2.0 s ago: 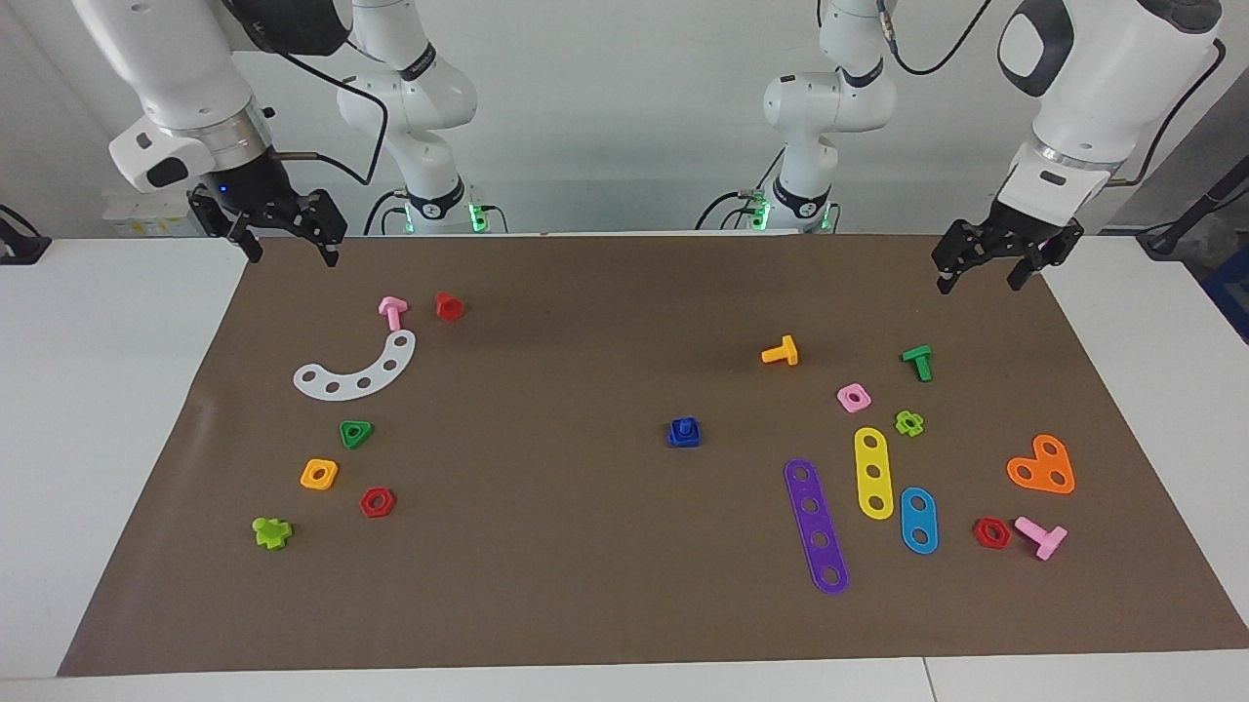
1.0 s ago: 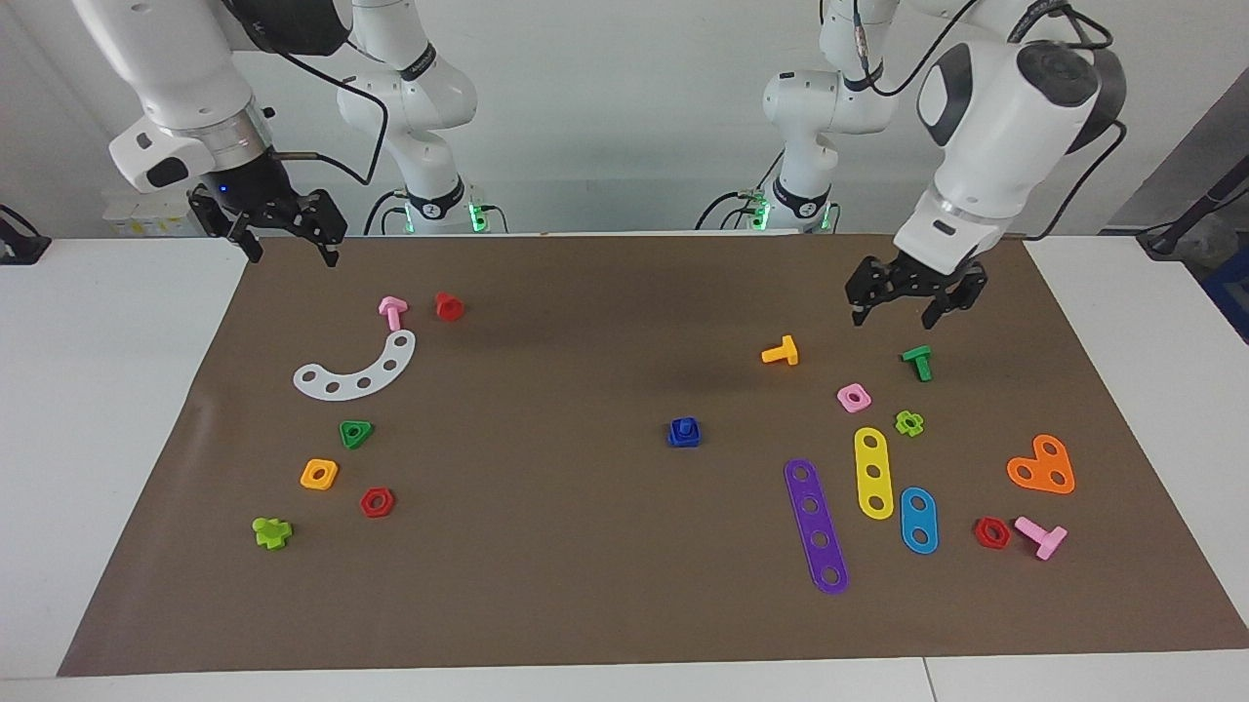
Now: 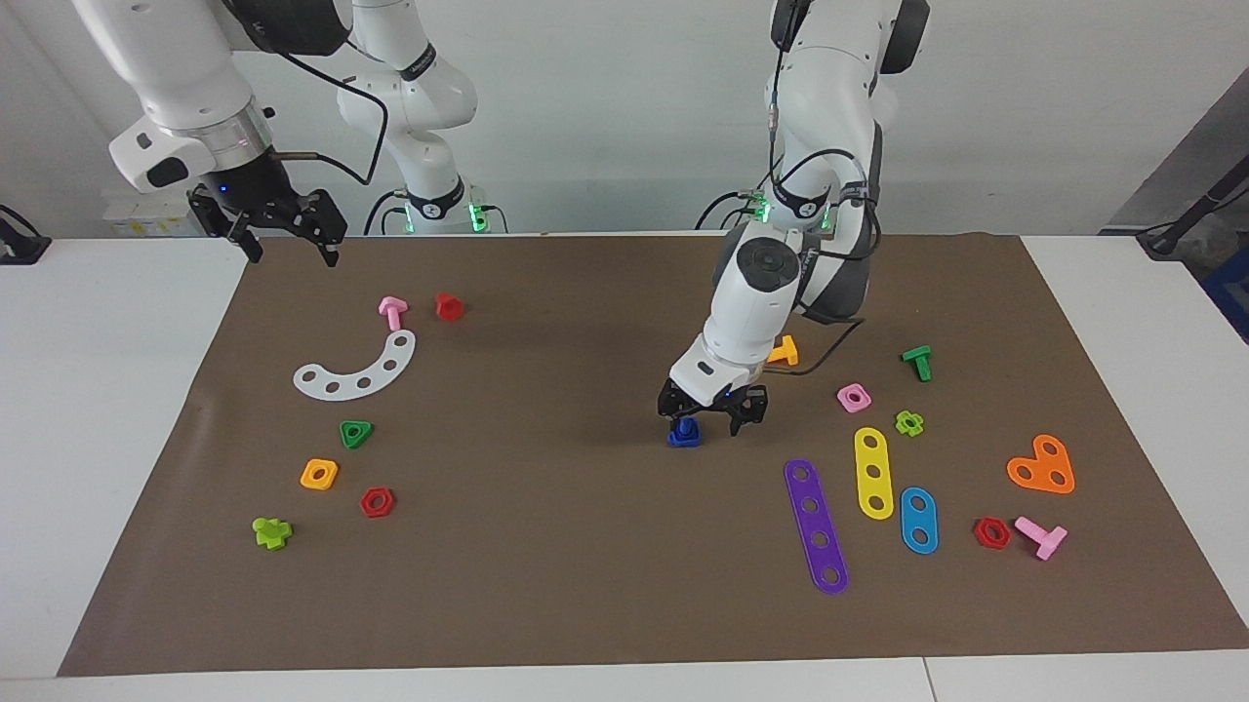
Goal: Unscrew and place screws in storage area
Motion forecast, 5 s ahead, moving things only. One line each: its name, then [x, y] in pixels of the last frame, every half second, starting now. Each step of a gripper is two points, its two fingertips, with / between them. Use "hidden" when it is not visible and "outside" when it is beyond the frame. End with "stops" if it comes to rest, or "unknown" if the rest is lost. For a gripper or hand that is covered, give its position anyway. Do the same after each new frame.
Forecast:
blue square nut: [685, 429] [685, 429] [685, 429] [685, 429] [686, 428] [689, 424] [703, 416] [761, 426] [792, 413] stops
robot's left gripper: [676, 427]/[731, 430] [666, 432]/[714, 436] [668, 433]/[707, 436] [666, 432]/[709, 436] [672, 434]/[703, 437] [675, 433]/[701, 435] [678, 413]/[705, 414] [754, 430]/[782, 428] [783, 413]/[808, 412] [774, 410]/[804, 409] [806, 395]/[858, 393]
robot's right gripper: [258, 257]/[329, 261] [258, 257]/[329, 261] [258, 257]/[329, 261] [258, 257]/[329, 261] [258, 257]/[329, 261] [258, 257]/[329, 261] [258, 257]/[329, 261] [258, 257]/[329, 261] [254, 255]/[325, 260] [275, 261]/[346, 262] [459, 345]/[524, 347]

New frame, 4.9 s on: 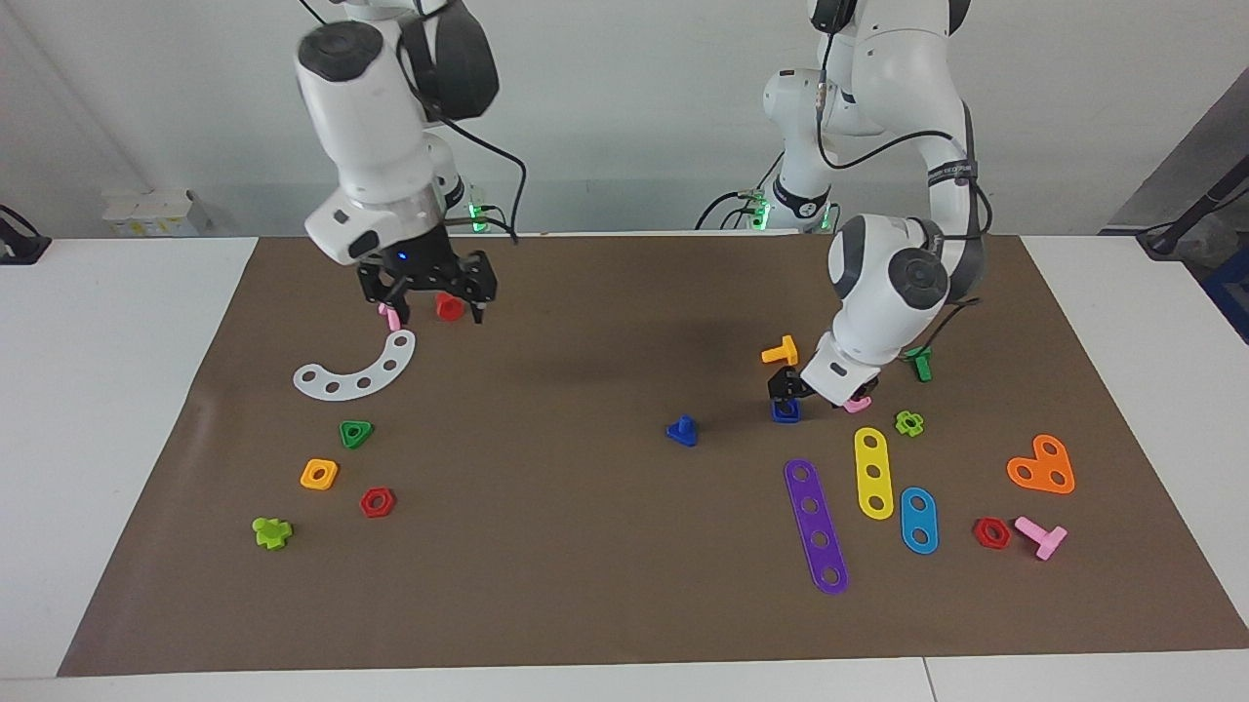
blue screw: [683, 433] [683, 433] [683, 433] [683, 433] [683, 433] [675, 441] [528, 463] [447, 458] [411, 449] stops
robot's left gripper: [783, 403]/[835, 402] [893, 361]/[946, 358] [924, 294]/[983, 291] [940, 267]/[1005, 261] [944, 271]/[1010, 266] [941, 276]/[1008, 271] [942, 275]/[1011, 271] [941, 273]/[1010, 270] [936, 273]/[1004, 271] stops
robot's right gripper: [410, 321]/[478, 321] [593, 396]/[653, 398] [666, 419]/[719, 417] [667, 431]/[701, 429] [670, 431]/[697, 430] [675, 435]/[686, 434] [529, 463]/[543, 462] [391, 458]/[403, 457] [392, 446]/[411, 444] [336, 422]/[399, 417] [257, 291]/[327, 294]

